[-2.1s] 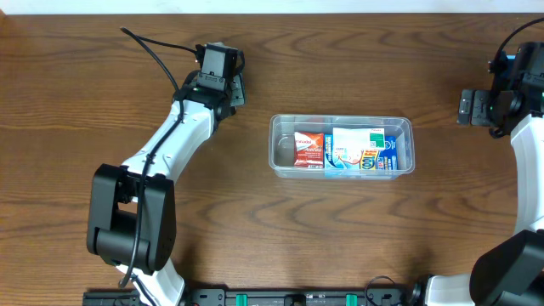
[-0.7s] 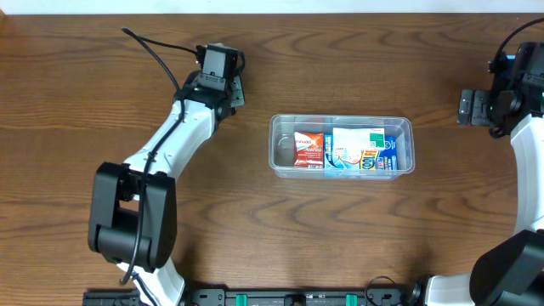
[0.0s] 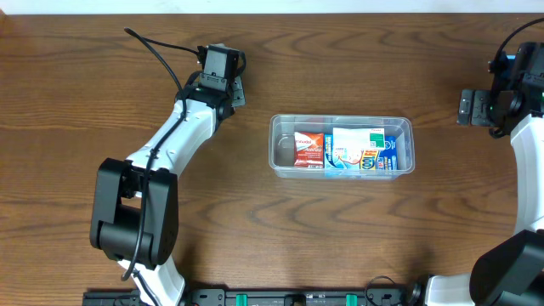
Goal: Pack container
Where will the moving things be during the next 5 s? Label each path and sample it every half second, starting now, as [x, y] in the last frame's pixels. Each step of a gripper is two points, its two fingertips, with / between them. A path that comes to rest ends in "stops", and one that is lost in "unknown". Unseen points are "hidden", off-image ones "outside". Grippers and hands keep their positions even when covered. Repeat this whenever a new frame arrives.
robot's left gripper: [218, 87]/[230, 85] [219, 87]/[229, 85] [216, 82]/[227, 80] [236, 89]/[250, 89] [270, 112]/[284, 114] [282, 124]/[294, 125] [285, 129]/[297, 131] [285, 130]/[297, 132] [277, 129]/[302, 132] [278, 122]/[303, 125] [212, 90]/[241, 87]

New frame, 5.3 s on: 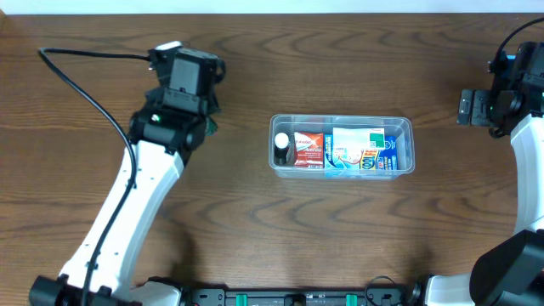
robot's left gripper: [166, 93]/[196, 83] [175, 114]/[210, 97] [183, 126]/[215, 106] [185, 134]/[215, 115] [192, 135]/[213, 122] [193, 135]/[213, 124] [184, 118]/[206, 106] [223, 103]/[249, 94] [296, 122]/[324, 122] [313, 140]/[338, 142] [311, 146]/[336, 148]

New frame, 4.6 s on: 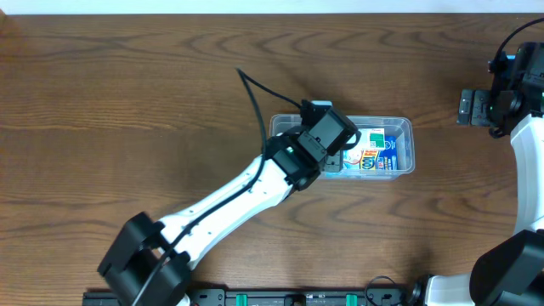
robot's left gripper: [313, 142]/[338, 144] [311, 145]/[336, 147] [308, 144]/[339, 147] [308, 144]/[338, 147] [251, 102]/[295, 103] [128, 115]/[184, 99] [87, 169]/[144, 162] [117, 188]/[166, 180] [135, 184]/[180, 174] [184, 167]/[229, 174] [204, 174]/[245, 185]

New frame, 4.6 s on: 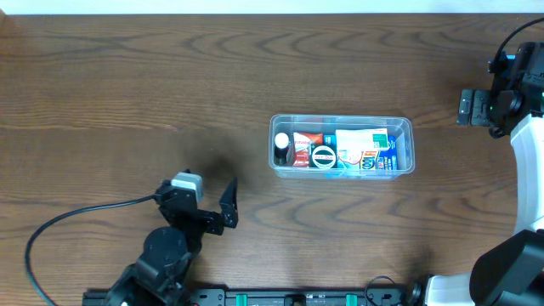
robot's left gripper: [190, 169]/[233, 177] [208, 176]/[247, 188] [213, 183]/[250, 193] [201, 184]/[239, 187] [201, 180]/[239, 183] [207, 175]/[244, 182] [204, 175]/[242, 181] [204, 177]/[242, 183] [200, 178]/[239, 182] stops
robot's right gripper: [467, 108]/[517, 111] [462, 107]/[512, 110] [459, 104]/[508, 107] [458, 99]/[505, 106] [470, 67]/[531, 70] [475, 138]/outside [457, 290]/outside outside [436, 225]/[503, 218] [412, 173]/[457, 172] [407, 169]/[447, 170]

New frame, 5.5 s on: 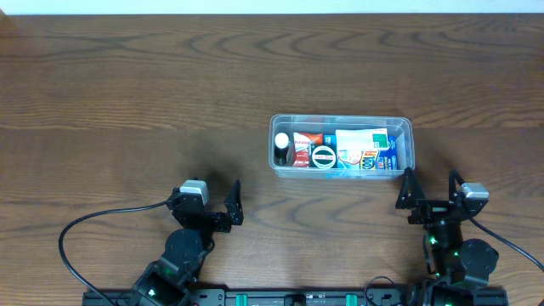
robot's left gripper: [198, 178]/[237, 181] [198, 178]/[237, 181] [187, 177]/[227, 179] [139, 178]/[179, 166] [129, 182]/[167, 166] stops
robot's right gripper: [409, 169]/[449, 171] [409, 169]/[449, 171] [409, 169]/[450, 171] [409, 169]/[450, 171] [409, 169]/[450, 171] [387, 174]/[426, 168] [375, 178]/[413, 169] stops

